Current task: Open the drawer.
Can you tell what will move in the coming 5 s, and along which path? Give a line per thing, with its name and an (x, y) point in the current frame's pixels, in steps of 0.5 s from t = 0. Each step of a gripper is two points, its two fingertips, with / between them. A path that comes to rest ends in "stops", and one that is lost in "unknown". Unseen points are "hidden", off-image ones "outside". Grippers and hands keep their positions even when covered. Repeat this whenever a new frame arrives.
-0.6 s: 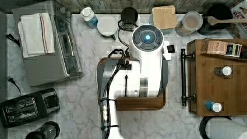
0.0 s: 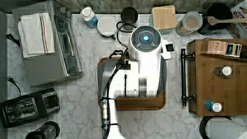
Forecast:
gripper: (149, 68)/(132, 57) (153, 66)/(134, 64) (168, 60)/(149, 59) (190, 65)/(172, 63) (199, 70)/(181, 67) (193, 73)/(176, 72) (190, 72)/(173, 72) (190, 71)/(173, 71) (186, 72)/(169, 72) stops

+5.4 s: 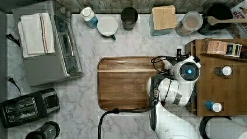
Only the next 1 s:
wooden drawer with black handle: (215, 78) (206, 78) (191, 78)
gripper: (181, 73)/(165, 71) (173, 74)/(157, 71) (157, 74)/(141, 72)

